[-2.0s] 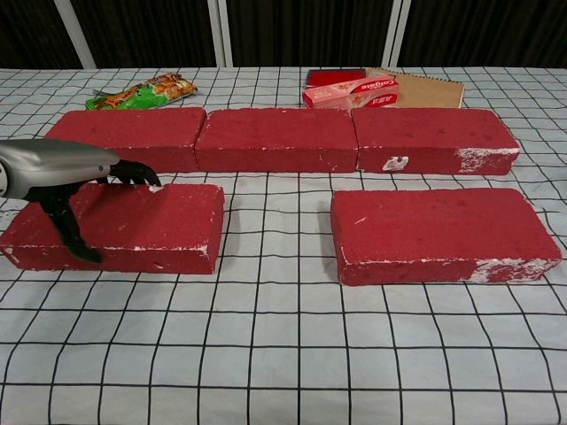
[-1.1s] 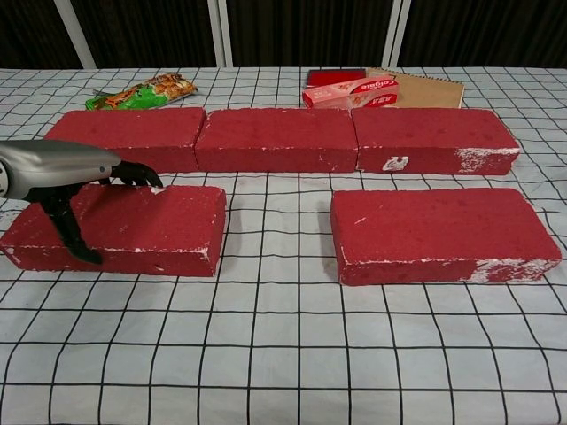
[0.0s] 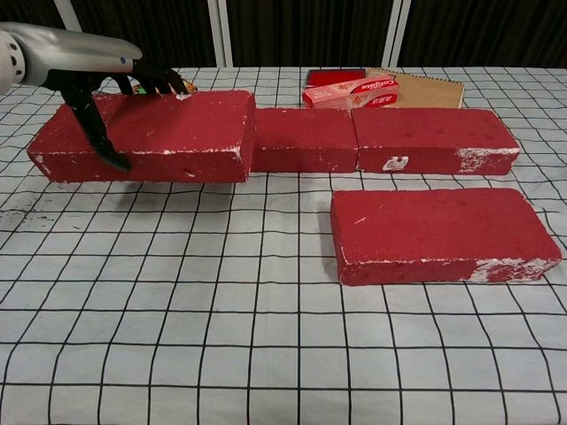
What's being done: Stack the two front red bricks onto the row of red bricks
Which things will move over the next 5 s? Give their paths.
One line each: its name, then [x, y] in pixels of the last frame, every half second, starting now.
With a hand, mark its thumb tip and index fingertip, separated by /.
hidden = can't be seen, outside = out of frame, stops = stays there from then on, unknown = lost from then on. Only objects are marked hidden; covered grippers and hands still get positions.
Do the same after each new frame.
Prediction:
red brick: [146, 136] [167, 104] [181, 106] [180, 100] [182, 104] [184, 108] [186, 112] stops
left robot hand: [128, 169]/[186, 95] [157, 126]/[197, 68] [173, 125]/[211, 73] [172, 120]/[209, 67] [173, 123]/[212, 71] [176, 127]/[213, 76] [177, 131]/[215, 80] [177, 133]/[217, 81] [178, 134]/[218, 82] [180, 131]/[221, 77] [179, 118]/[222, 58]

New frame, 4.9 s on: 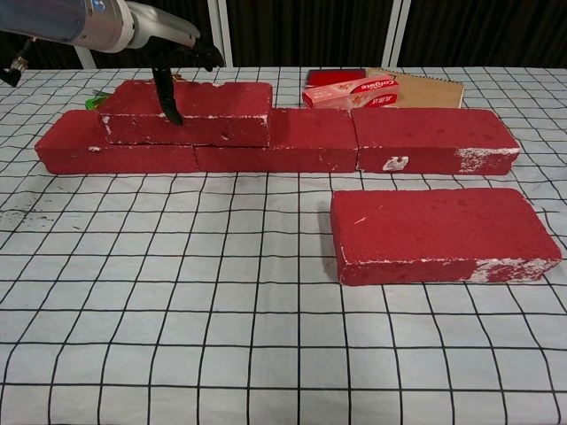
red brick with white scuffed corner: [441, 236] [441, 236] [441, 236] [441, 236] [441, 236] [441, 236] [437, 236] [429, 237] stops
left robot hand: [181, 124]/[221, 66] [175, 102]/[222, 35] outside outside outside outside outside outside outside outside outside
right robot hand: outside outside outside outside outside [543, 251]/[484, 153] [502, 264]/[447, 172] [488, 267]/[434, 175] [479, 268]/[420, 174] [461, 271]/[398, 177] [439, 266]/[382, 174]

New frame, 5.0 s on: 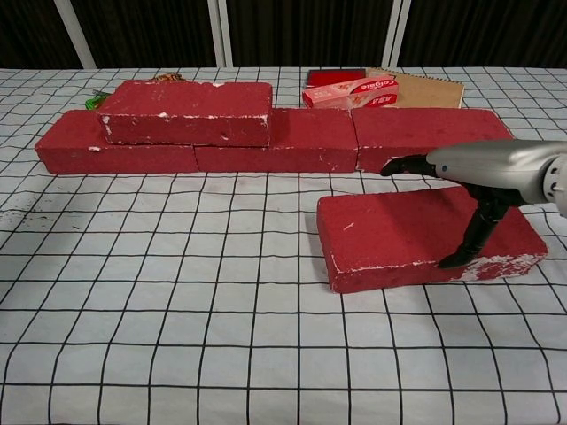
red brick with white scuffed corner: [427, 238] [427, 238] [427, 234] [484, 185] [534, 117] [498, 82] [445, 75] [412, 87] [400, 100] [385, 108] [377, 110]
right robot hand: [439, 266]/[382, 174] [427, 274]/[369, 183] [422, 268]/[371, 185] [486, 217]/[431, 138] [554, 140]/[490, 72] [503, 97]/[454, 42] [435, 89]/[397, 38] [400, 102]/[371, 52] [388, 113]/[360, 65] [373, 122]/[347, 72] [365, 125]/[341, 74]

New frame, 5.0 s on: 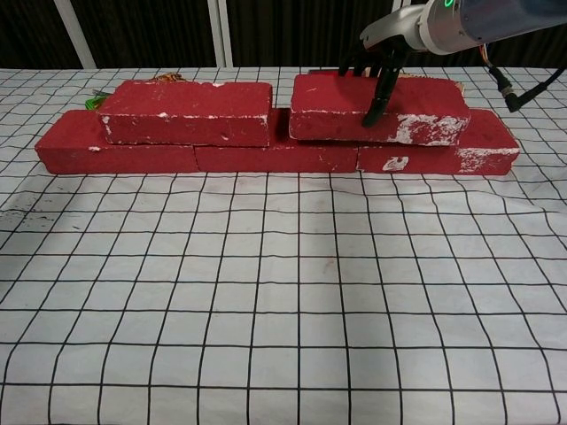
red brick with white scuffed corner: [377, 110] [366, 111] [361, 112] [358, 114] [356, 116] [355, 118] [355, 118] [357, 117] [358, 117] [353, 118] [348, 117]
right robot hand: [365, 125]/[341, 74] [353, 125]/[330, 75] [348, 127]/[326, 77] [344, 129]/[323, 80] [343, 131]/[322, 83] [343, 133]/[321, 84] [343, 133]/[321, 84] [345, 133]/[323, 83] [346, 133]/[324, 84] [339, 133]/[319, 84] [336, 132]/[315, 83]

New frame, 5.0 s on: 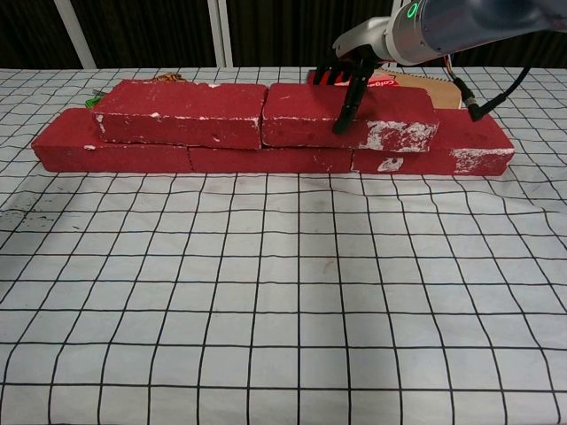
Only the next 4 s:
right robot hand: [336, 132]/[315, 83] [337, 133]/[314, 85] [331, 132]/[310, 81] [334, 132]/[310, 83] [333, 132]/[311, 80] [336, 133]/[312, 79] [383, 96]/[355, 50] [417, 69]/[386, 28] outside

